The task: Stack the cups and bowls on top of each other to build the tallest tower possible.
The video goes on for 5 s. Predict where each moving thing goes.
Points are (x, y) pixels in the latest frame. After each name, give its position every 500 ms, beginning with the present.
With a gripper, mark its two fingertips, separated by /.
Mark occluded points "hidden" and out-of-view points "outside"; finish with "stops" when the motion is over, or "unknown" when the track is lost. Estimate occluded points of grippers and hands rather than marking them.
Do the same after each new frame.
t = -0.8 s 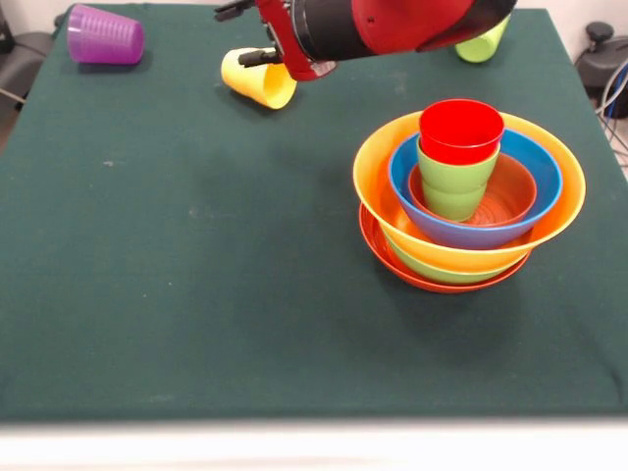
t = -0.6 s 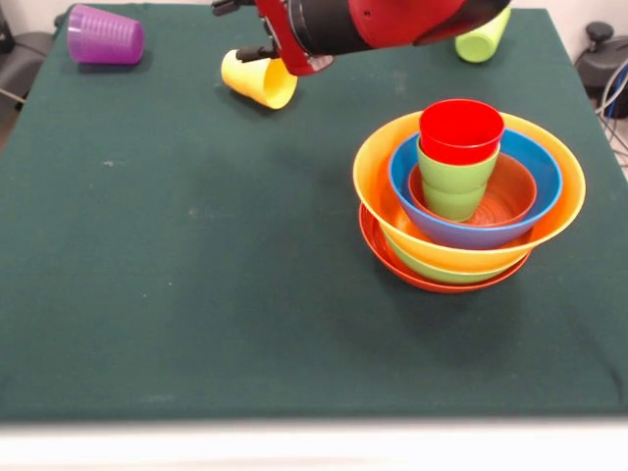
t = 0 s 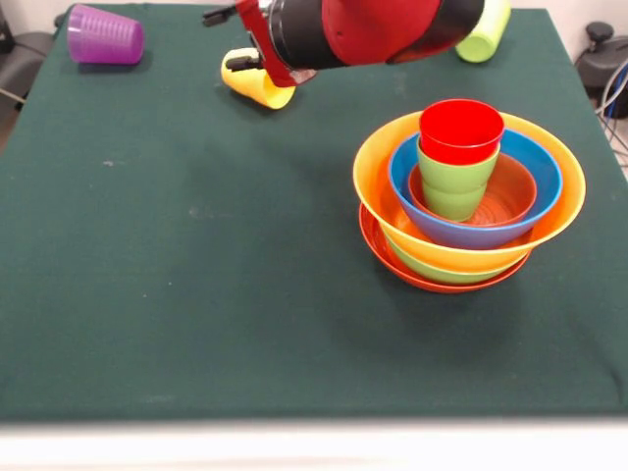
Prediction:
gripper: (225, 58)/(208, 24) (242, 80)/(226, 50) (267, 92)/(252, 64) (281, 95)/(265, 66) (285, 90)/(268, 60) (281, 75)/(265, 44) (282, 68)/(265, 38) (293, 70)/(276, 42) (300, 70)/(283, 43) (304, 67)/(287, 40) (295, 63)/(279, 36)

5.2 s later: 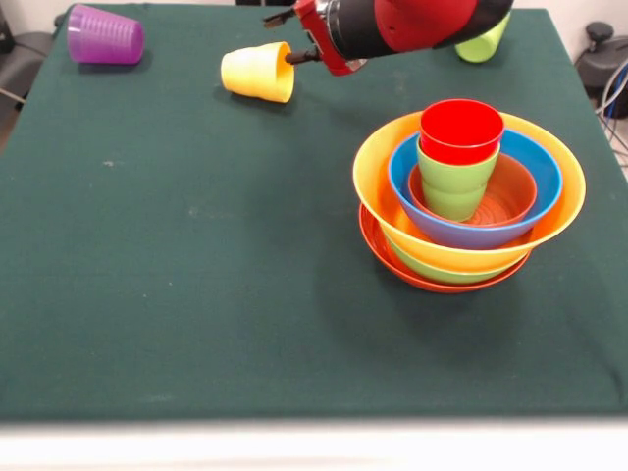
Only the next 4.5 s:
yellow plastic cup: (258, 73) (258, 73) (239, 68) (224, 73) (205, 81) (169, 94) (175, 91) (196, 118) (173, 143) (147, 154)
gripper: (287, 59)/(271, 32) (266, 62)/(249, 35) (233, 74)/(215, 48) (212, 59)/(212, 59) (189, 74)/(189, 74) (140, 102)/(140, 102) (155, 107)/(155, 107) (189, 136)/(189, 136) (154, 157)/(154, 157) (113, 178)/(113, 178)

